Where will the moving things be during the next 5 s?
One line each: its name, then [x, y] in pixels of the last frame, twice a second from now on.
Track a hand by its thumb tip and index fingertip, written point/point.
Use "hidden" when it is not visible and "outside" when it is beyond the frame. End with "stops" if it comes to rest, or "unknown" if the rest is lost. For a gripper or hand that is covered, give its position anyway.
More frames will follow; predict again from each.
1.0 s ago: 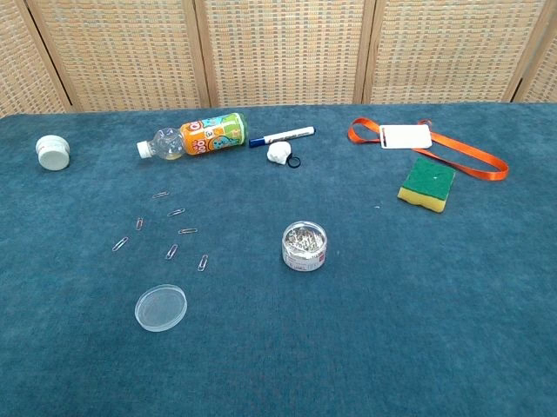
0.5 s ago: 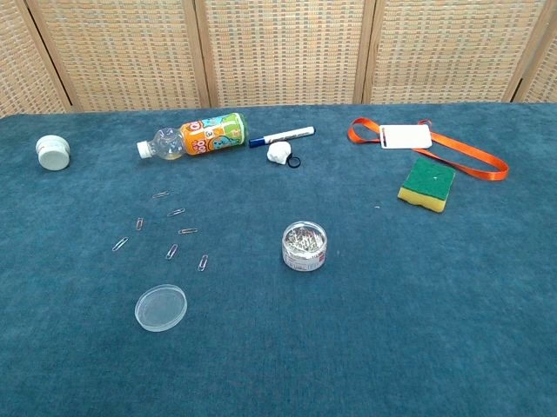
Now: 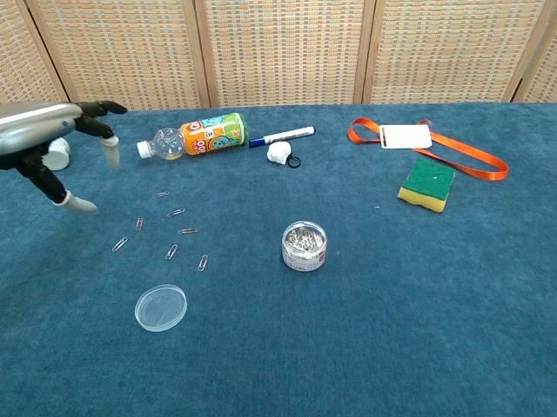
silver paper clip: [188, 231] [188, 231] [188, 231] [189, 233] [192, 222] [198, 196] [256, 215] [300, 225] [300, 231] [303, 238] [303, 238]
left robot hand: [94, 208]/[115, 167] [157, 222]/[167, 203] [171, 233]/[179, 217] [181, 235]/[183, 226] [187, 224]/[186, 219] [194, 199]/[193, 194] [251, 217]/[250, 213] [294, 226]/[294, 221] [294, 227]/[306, 197] [257, 200]/[290, 119] [198, 161]/[233, 59]

